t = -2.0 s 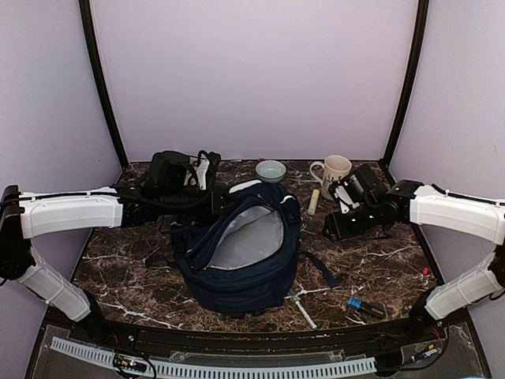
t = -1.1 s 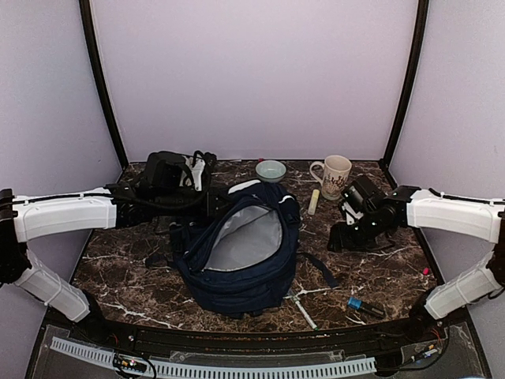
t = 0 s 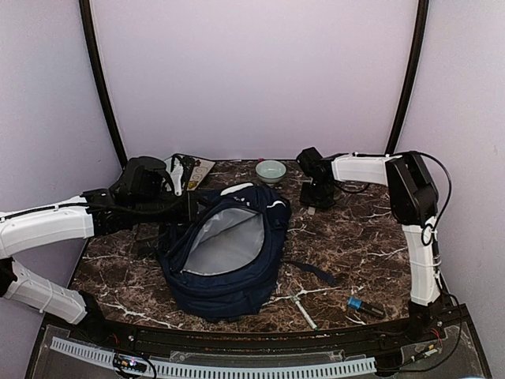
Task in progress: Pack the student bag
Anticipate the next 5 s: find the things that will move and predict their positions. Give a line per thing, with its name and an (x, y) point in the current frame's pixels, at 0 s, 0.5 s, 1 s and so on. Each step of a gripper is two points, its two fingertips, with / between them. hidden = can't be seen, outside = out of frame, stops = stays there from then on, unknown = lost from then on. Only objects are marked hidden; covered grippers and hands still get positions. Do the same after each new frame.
navy blue backpack: (223, 251) (222, 252) (222, 252) (222, 252) (222, 252) (222, 252) (223, 251) (227, 249) (232, 248) stops
pale yellow highlighter: (313, 202) (310, 208) (309, 223) (321, 227) (334, 224) (332, 229) (310, 229) (293, 234) (276, 239) (266, 238) (263, 231)
robot's left gripper: (212, 207)/(213, 207) (208, 208)/(209, 208) (211, 211)/(212, 211) (212, 210)/(214, 210) (216, 213)/(217, 212) (216, 213)/(217, 212) (225, 209)/(226, 209) (242, 205)/(243, 204) (252, 209)/(253, 209) (251, 205)/(253, 205) (245, 201)/(246, 200)
robot's right gripper: (308, 205)/(320, 207) (309, 210)/(315, 211) (299, 233)/(306, 233) (319, 238)/(325, 237) (337, 235)/(343, 235) (333, 237)/(339, 237) (312, 242)/(317, 241) (296, 245)/(301, 245) (280, 250)/(285, 250) (268, 248)/(274, 248) (265, 239)/(271, 239)

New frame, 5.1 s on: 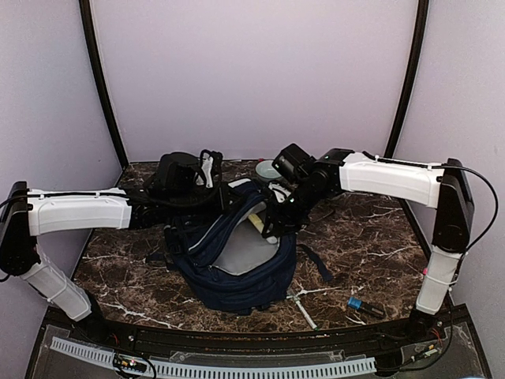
navy blue backpack: (234, 246) (234, 246) (233, 246) (231, 247) (221, 250) stops
pale yellow highlighter: (263, 228) (265, 229) hidden hidden (197, 249) stops
white pen with green tip: (304, 312) (304, 312) (304, 312) (304, 312) (304, 312) (304, 312) (304, 312) (304, 312) (304, 312) (305, 312) (298, 267)
robot's left gripper: (245, 200)/(246, 199) (240, 199)/(242, 198) (240, 199)/(241, 199) (229, 200)/(230, 200) (211, 201)/(213, 201) stops
robot's right gripper: (265, 236)/(271, 236) (264, 232)/(277, 233) (267, 227)/(282, 227) (301, 211)/(315, 207) (316, 267)/(329, 260) (304, 308)/(316, 298) (310, 323)/(320, 312) (310, 323)/(318, 314) (312, 321)/(315, 318) (314, 318)/(316, 316) (310, 271)/(313, 270)

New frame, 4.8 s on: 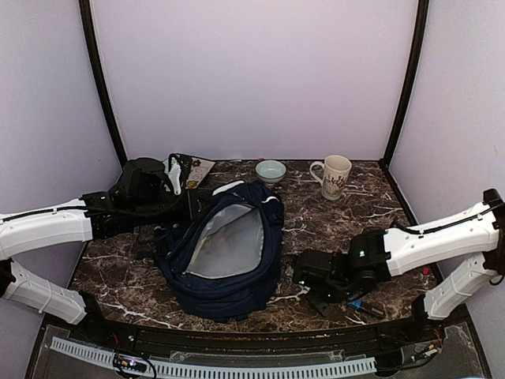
navy blue backpack: (221, 250) (221, 250) (229, 245) (232, 242) (233, 241) (233, 241) (232, 242) (230, 245) stops
white pen with green tip: (309, 293) (280, 228) (270, 228) (261, 219) (248, 218) hidden hidden hidden hidden hidden hidden
robot's left gripper: (213, 204)/(214, 204) (219, 198)/(220, 197) (237, 188)/(238, 187) (241, 185)/(243, 184) (238, 181)/(240, 180) (238, 180)/(239, 179) (232, 184)/(233, 183) (224, 191)/(225, 190) (224, 191)/(225, 191) (228, 195)/(229, 194) (229, 195)/(230, 194)
robot's right gripper: (316, 299)/(319, 297) (289, 246)/(292, 245) (276, 239)/(279, 239) (264, 230)/(266, 231) (259, 217)/(266, 219) (258, 202)/(271, 205) (301, 209)/(324, 205) (337, 256)/(370, 248) (351, 280)/(385, 273) (349, 294)/(381, 289) (344, 310)/(374, 306)

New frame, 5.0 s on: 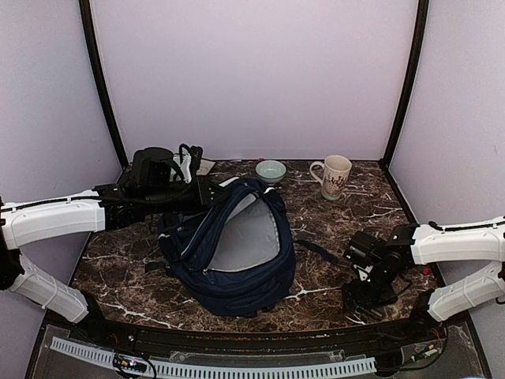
navy blue backpack: (229, 246) (229, 246) (229, 246) (229, 246) (229, 246) (229, 246) (229, 246) (230, 246) (230, 246) (234, 246) (239, 246)
black marker with blue cap: (366, 308) (352, 305) (331, 294) (317, 288) (316, 284) (316, 282) (318, 274) (313, 256) (296, 253) (286, 242) (278, 229)
robot's left gripper: (229, 195)/(230, 194) (229, 195)/(230, 194) (232, 197)/(233, 197) (229, 198)/(230, 197) (229, 198)/(230, 198) (229, 199)/(230, 198) (232, 200)/(233, 200) (246, 199)/(247, 198) (249, 198)/(250, 198) (263, 200)/(264, 199) (260, 196)/(261, 195)
robot's right gripper: (344, 310)/(374, 306) (350, 310)/(360, 308) (323, 289)/(332, 287) (306, 287)/(325, 280) (311, 298)/(330, 291) (315, 293)/(326, 289) (318, 287)/(325, 284) (315, 264)/(322, 262) (297, 267)/(303, 264) (292, 258)/(298, 257) (278, 240)/(284, 241)

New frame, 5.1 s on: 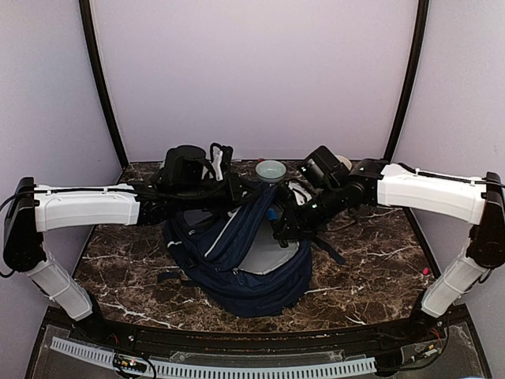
navy blue backpack: (240, 246) (242, 244) (246, 242) stops
black marker with blue cap: (277, 227) (271, 217) hidden hidden hidden hidden hidden hidden hidden hidden hidden
robot's left gripper: (260, 194)/(261, 193) (262, 189)/(263, 188) (267, 184)/(268, 183) (273, 179)/(274, 178) (291, 201)/(293, 199) (268, 192)/(285, 195) (223, 215)/(229, 233) (225, 238)/(228, 258) (226, 240)/(228, 259) (229, 241)/(230, 260) (232, 235)/(231, 258)
robot's right gripper: (276, 237)/(282, 237) (268, 224)/(275, 225) (277, 226)/(288, 225) (304, 219)/(315, 215) (305, 254)/(319, 250) (302, 251)/(317, 248) (299, 247)/(316, 249) (280, 248)/(297, 251) (283, 253)/(300, 257) (272, 251)/(276, 251) (269, 225)/(270, 226)

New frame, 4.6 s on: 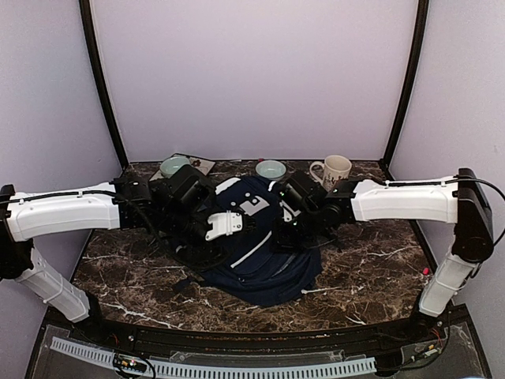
robot's left gripper: (229, 240)/(230, 259) (231, 233)/(230, 259) (240, 231)/(237, 258) (249, 236)/(248, 261) (250, 232)/(251, 250) (249, 238)/(249, 240) (248, 233)/(248, 234) stops
robot's right gripper: (272, 248)/(273, 248) (270, 224)/(270, 224) (271, 220)/(271, 220) (272, 216)/(273, 216) (272, 214)/(273, 214) (274, 214)/(274, 215) (272, 214)/(283, 215) (285, 218)/(300, 217) (278, 263)/(288, 252) (275, 257)/(285, 246) (269, 257)/(274, 251)

